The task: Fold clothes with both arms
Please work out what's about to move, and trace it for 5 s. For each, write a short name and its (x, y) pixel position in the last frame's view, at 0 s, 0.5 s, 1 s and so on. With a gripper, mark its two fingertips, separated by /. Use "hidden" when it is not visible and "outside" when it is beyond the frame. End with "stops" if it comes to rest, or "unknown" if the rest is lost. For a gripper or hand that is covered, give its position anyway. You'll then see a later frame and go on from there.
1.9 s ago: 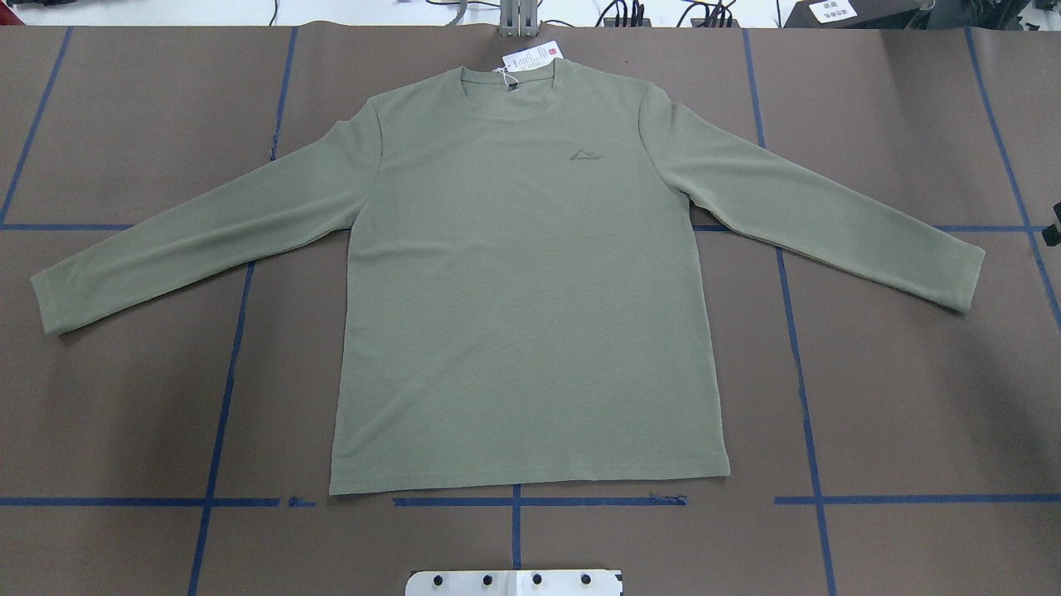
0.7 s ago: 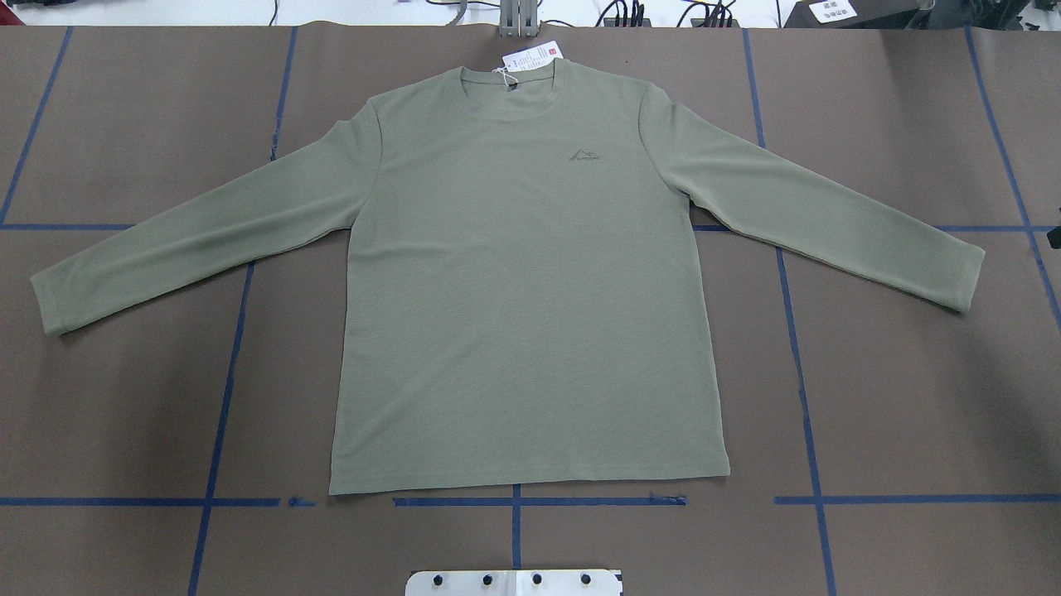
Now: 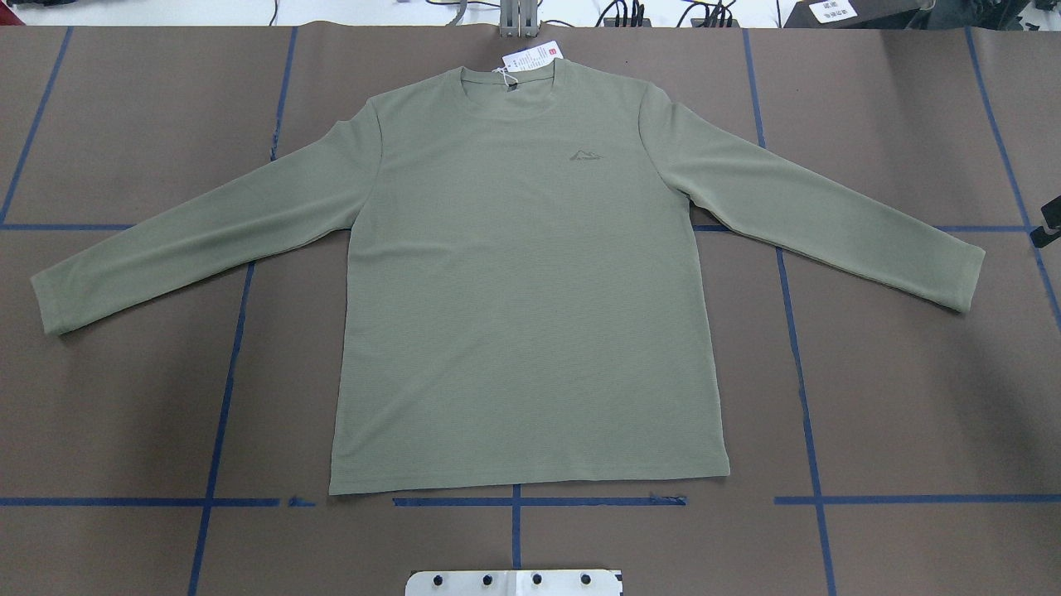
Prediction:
green long-sleeve shirt: (516, 278) (516, 278) (516, 278) (516, 278) (516, 278) (516, 278) (515, 278) (512, 277) (501, 278) (490, 280) (479, 281)
robot's right gripper: (1036, 242)/outside (987, 240)/(1043, 243) (970, 247)/(1024, 254) (954, 245)/(1006, 254) (952, 252)/(992, 258) (967, 256)/(969, 257) (950, 232)/(952, 233) (804, 177)/(806, 178) (548, 158)/(550, 160) (380, 175)/(383, 177) (370, 177)/(380, 184)

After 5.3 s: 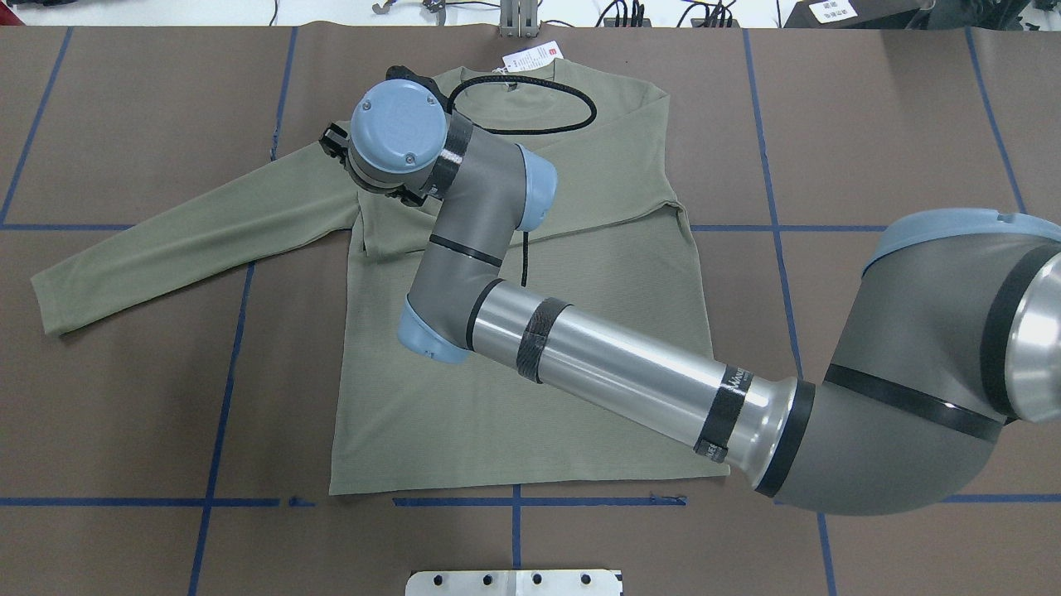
green long-sleeve shirt: (479, 281) (479, 281) (479, 281) (479, 281) (479, 281) (479, 281) (480, 281) (485, 281) (502, 282) (519, 284) (524, 285)
robot's left gripper: outside outside/(23, 242) (17, 270)/(60, 273) (32, 281)/(69, 283) (28, 282)/(64, 284) (33, 284)/(60, 286) (57, 280)/(58, 280) (99, 256)/(100, 256) (289, 192)/(290, 191) (564, 162)/(566, 161) (656, 176)/(658, 174)
robot's right gripper: (351, 165)/(387, 188) (401, 157)/(452, 198) (548, 141)/(595, 183) (685, 137)/(732, 174) (700, 140)/(747, 177) (701, 140)/(749, 177) (703, 141)/(750, 178) (725, 147)/(772, 183) (844, 163)/(894, 191) (903, 180)/(954, 204) (908, 182)/(959, 206)

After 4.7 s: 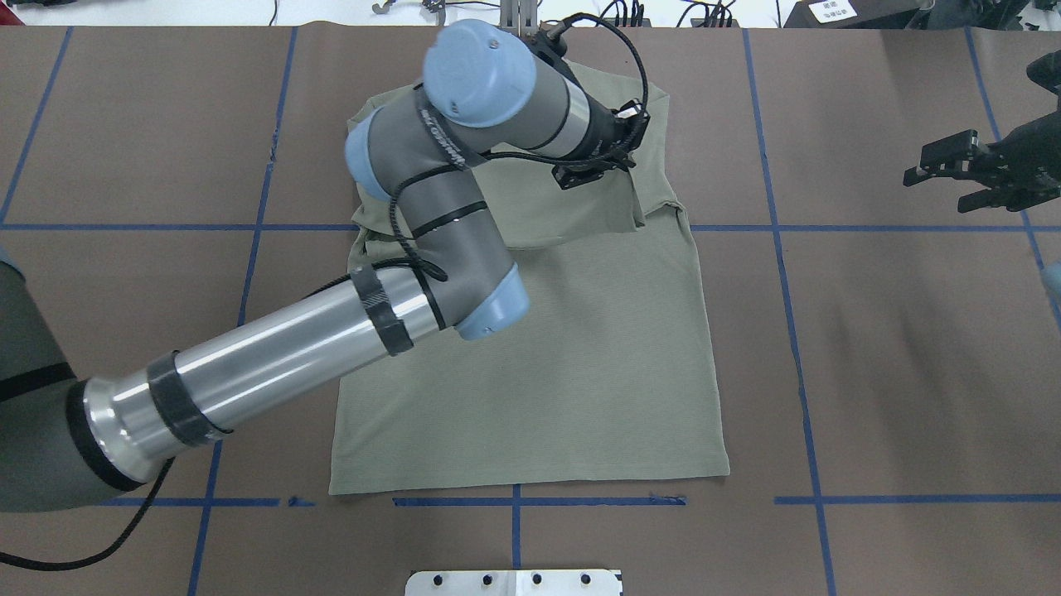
robot's left gripper: (625, 165)/(626, 164) (660, 189)/(662, 187) (596, 244)/(642, 212) (467, 282)/(516, 253) (387, 307)/(436, 284) (365, 317)/(414, 295) (358, 321)/(406, 299) (357, 322)/(406, 299) (355, 322)/(403, 300) stops
robot's right gripper: (906, 181)/(957, 205) (908, 182)/(959, 207) (866, 198)/(917, 225) (767, 304)/(821, 332) (739, 402)/(791, 431) (728, 469)/(781, 499) (699, 475)/(749, 503) (695, 469)/(743, 496) (701, 459)/(744, 484) (706, 461)/(730, 475) (715, 458)/(717, 460)

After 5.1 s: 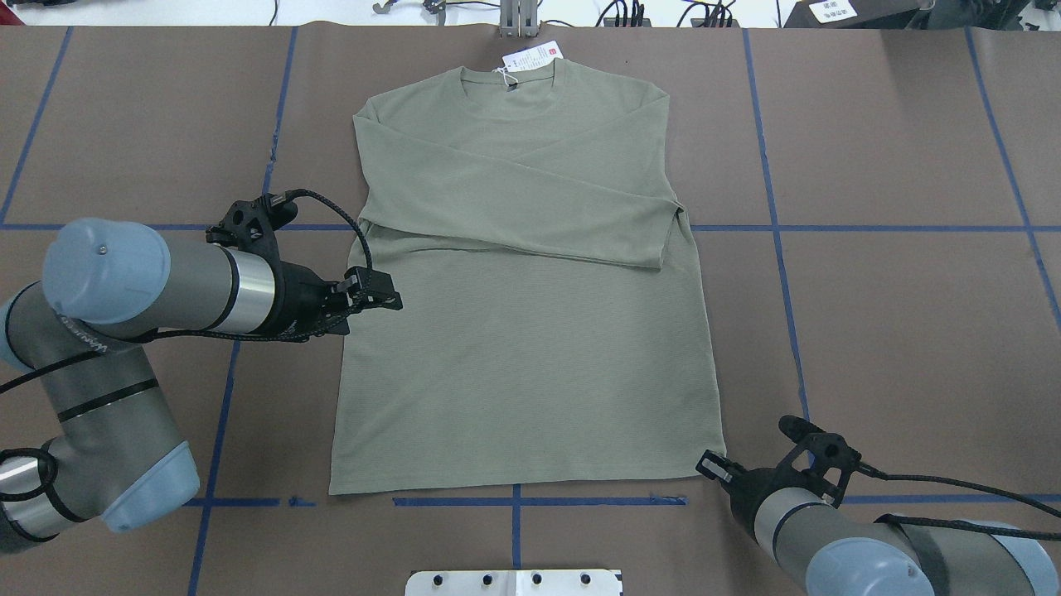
green long-sleeve shirt: (524, 285) (524, 285) (524, 285) (524, 285) (524, 285) (523, 292) (521, 328) (522, 325) (519, 275) (517, 234) (517, 220)
robot's left gripper: (350, 336)/(398, 313) (351, 420)/(400, 395) (320, 471)/(370, 449) (317, 487)/(359, 468) (338, 486)/(343, 484) (333, 495)/(335, 494) (310, 531)/(311, 531) (327, 521)/(329, 521) (328, 398)/(330, 398) (321, 235)/(322, 235) (338, 177)/(339, 177)
robot's right gripper: (714, 454)/(716, 455) (714, 448)/(715, 449) (713, 448)/(715, 449) (712, 448)/(714, 450) (712, 449)/(713, 450) (713, 453)/(715, 454) (722, 520)/(724, 522) (726, 497)/(729, 498) (706, 398)/(708, 399) (697, 226)/(699, 227) (686, 158)/(688, 159)

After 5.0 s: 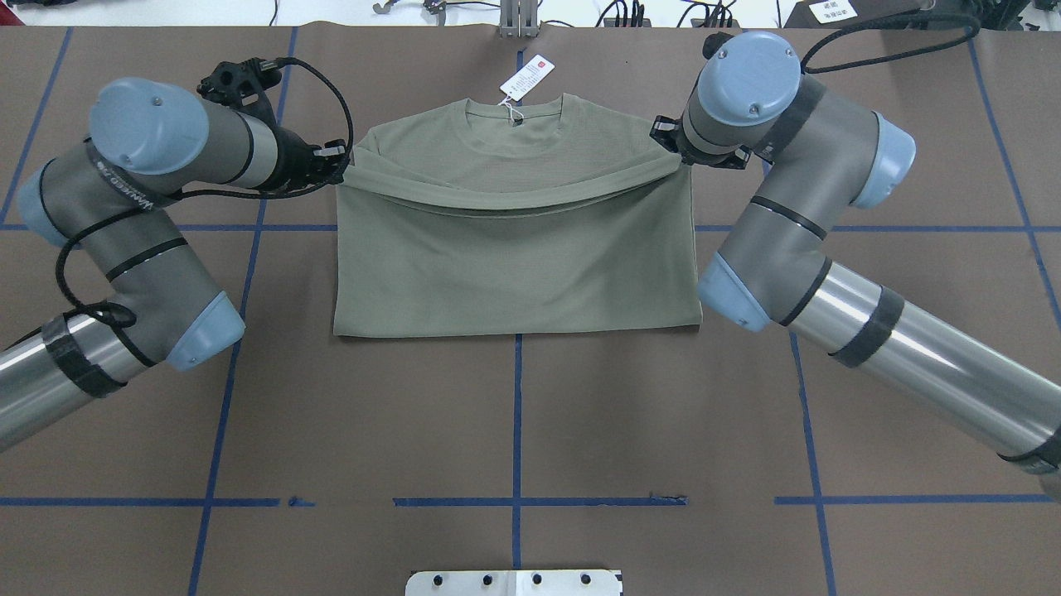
robot's left gripper: (337, 178)/(338, 178) (345, 148)/(346, 148) (349, 142)/(350, 142) (349, 143)/(350, 142) (340, 146)/(359, 139) (334, 145)/(364, 133) stops
robot's right gripper: (687, 159)/(689, 160) (684, 140)/(686, 141) (679, 137)/(680, 137) (676, 135)/(677, 136) (660, 128)/(681, 136) (665, 144)/(705, 163) (684, 232)/(723, 264) (677, 268)/(714, 303) (673, 278)/(709, 310) (679, 285)/(699, 304) (689, 293)/(690, 294)

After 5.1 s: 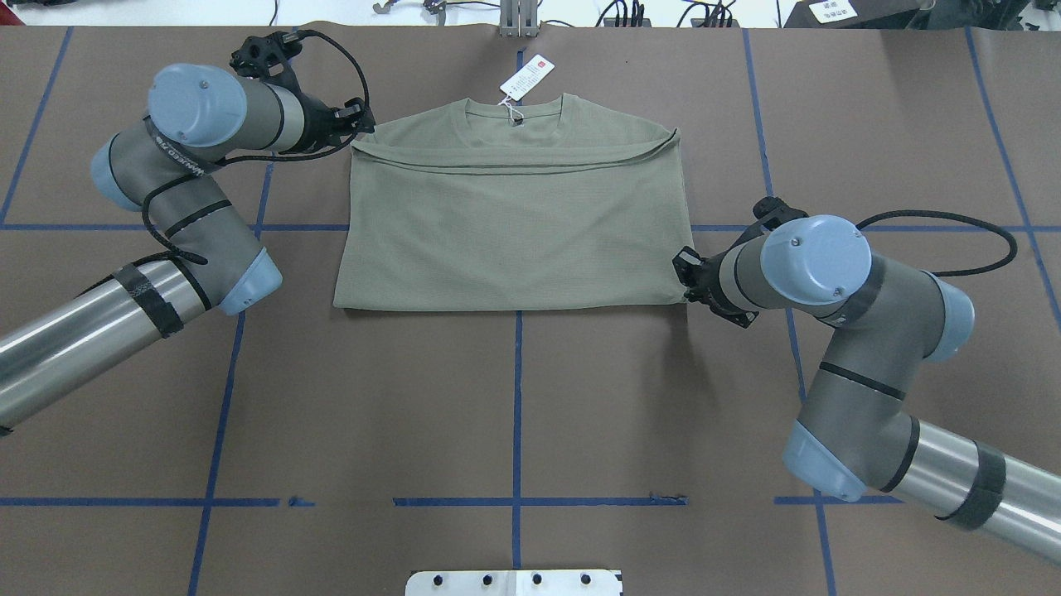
green long-sleeve shirt: (517, 207) (587, 278) (643, 358) (658, 409) (660, 416) (660, 416) (660, 416) (660, 416) (651, 410) (600, 371) (547, 323)
robot's left gripper: (343, 139)/(373, 127) (352, 180)/(385, 166) (397, 280)/(437, 257) (435, 356)/(474, 327) (432, 365)/(470, 337) (425, 381)/(460, 357) (433, 396)/(462, 376) (433, 388)/(456, 373) (426, 351)/(428, 350) (395, 277)/(397, 276) (380, 141)/(381, 141)
robot's right gripper: (693, 297)/(694, 298) (752, 399)/(753, 400) (778, 554)/(779, 555) outside outside (704, 488)/(766, 545) (682, 390)/(737, 443) (683, 385)/(738, 438) (683, 384)/(738, 437) (683, 384)/(738, 436) (681, 374)/(735, 427)

